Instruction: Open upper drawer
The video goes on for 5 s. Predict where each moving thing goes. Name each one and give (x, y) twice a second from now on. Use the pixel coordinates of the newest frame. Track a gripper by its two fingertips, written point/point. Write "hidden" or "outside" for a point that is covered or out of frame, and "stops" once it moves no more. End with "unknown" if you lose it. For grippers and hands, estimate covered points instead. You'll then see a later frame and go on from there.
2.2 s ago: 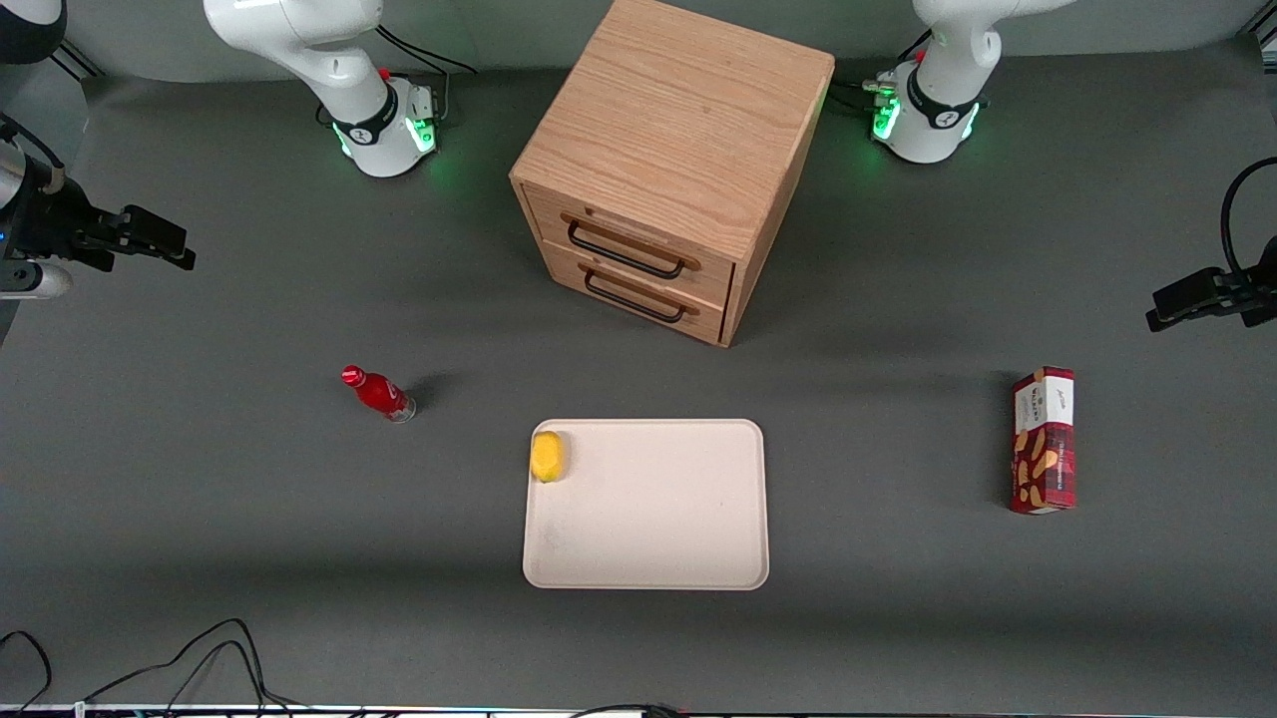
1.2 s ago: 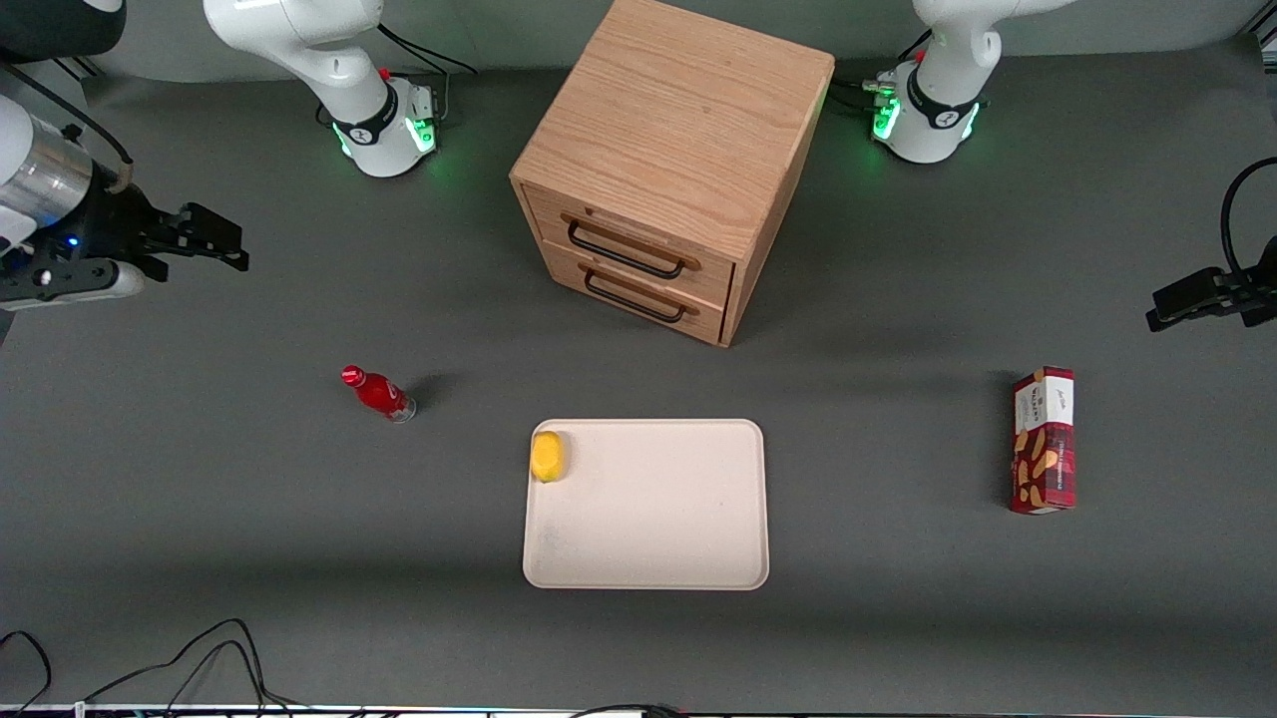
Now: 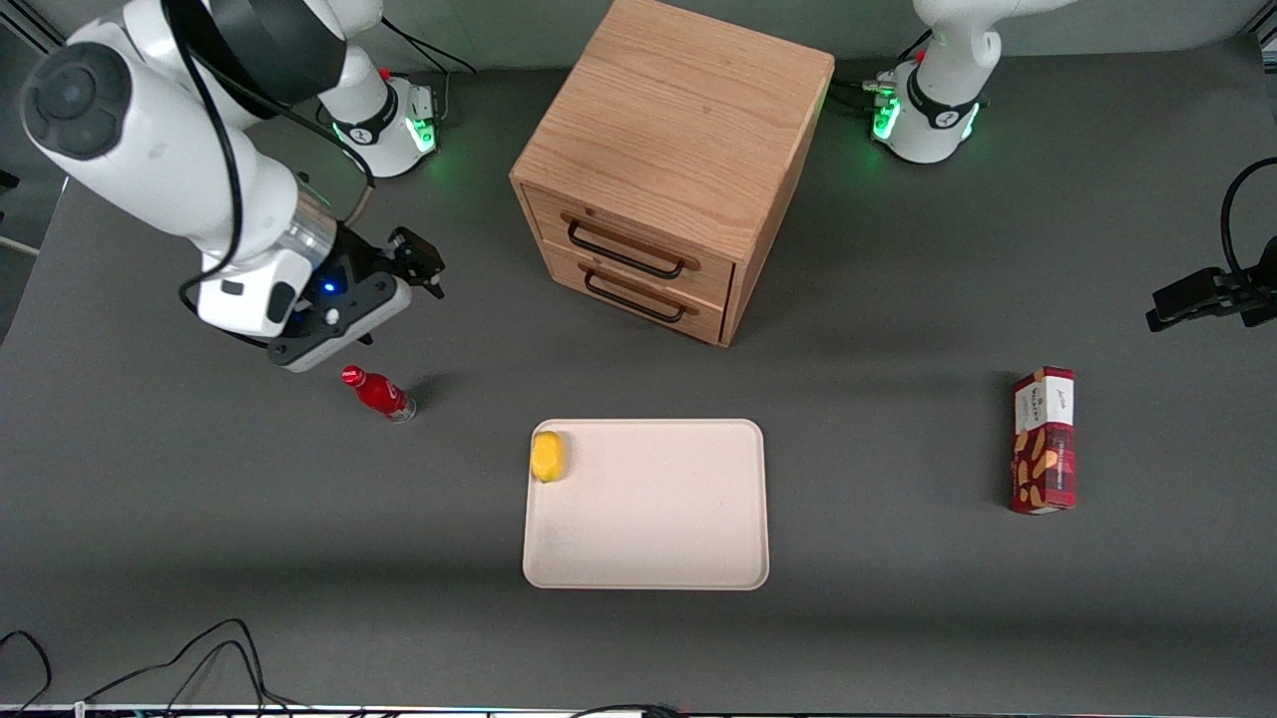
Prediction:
wooden upper drawer with black handle: (664, 166) (664, 166) (664, 166) (664, 166) (664, 166) (664, 166) (664, 166) (664, 166) (661, 172) (653, 188) (645, 205)
gripper: (378, 338)/(442, 296) (481, 357)/(532, 300) (552, 338)/(593, 279) (582, 316)/(615, 258) (596, 300)/(626, 244) (597, 302)/(628, 247) (599, 308)/(629, 254) (601, 314)/(631, 260) (600, 318)/(630, 264) (584, 343)/(616, 290) (576, 360)/(609, 307)

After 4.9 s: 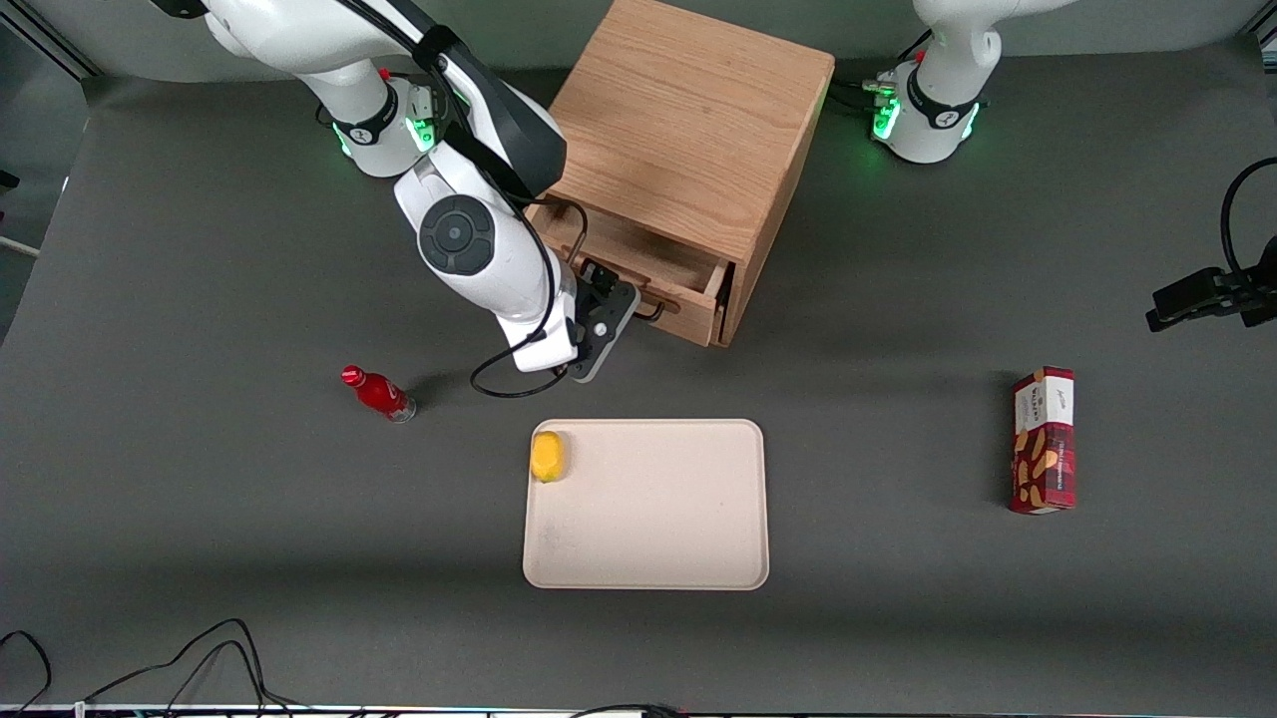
wooden upper drawer with black handle: (646, 201) (640, 218) (635, 227) (628, 242) (621, 258) (614, 272) (609, 281) (604, 291) (598, 304) (593, 317) (589, 323)
gripper: (577, 357)/(610, 304) (570, 373)/(602, 318) (568, 390)/(600, 335) (560, 407)/(592, 352) (548, 422)/(582, 367) (540, 439)/(575, 384) (533, 453)/(568, 398) (530, 459)/(565, 403) (513, 471)/(550, 416) (502, 483)/(541, 428) (493, 490)/(533, 435)

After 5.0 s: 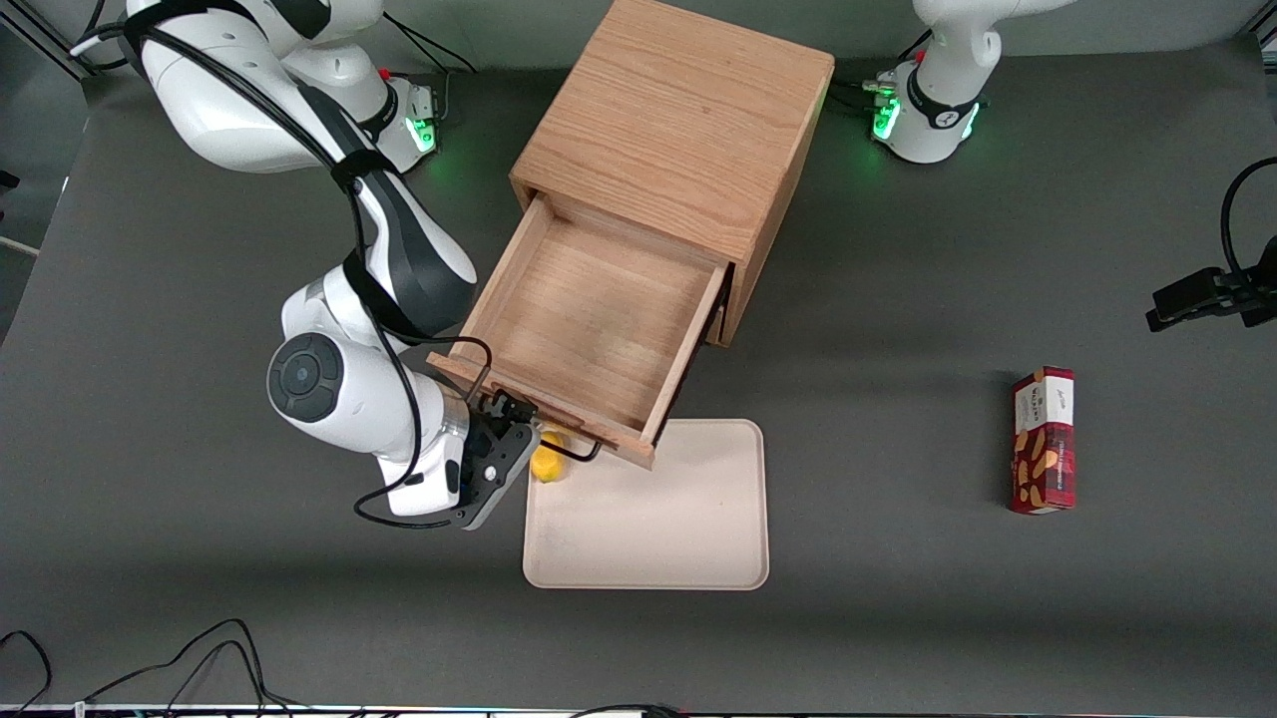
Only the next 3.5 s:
gripper: (494, 489)/(534, 434) (488, 489)/(528, 433) (459, 476)/(504, 416) (349, 391)/(404, 333) (213, 305)/(284, 276) (193, 278)/(264, 271) (194, 285)/(263, 284) (193, 259)/(262, 259)

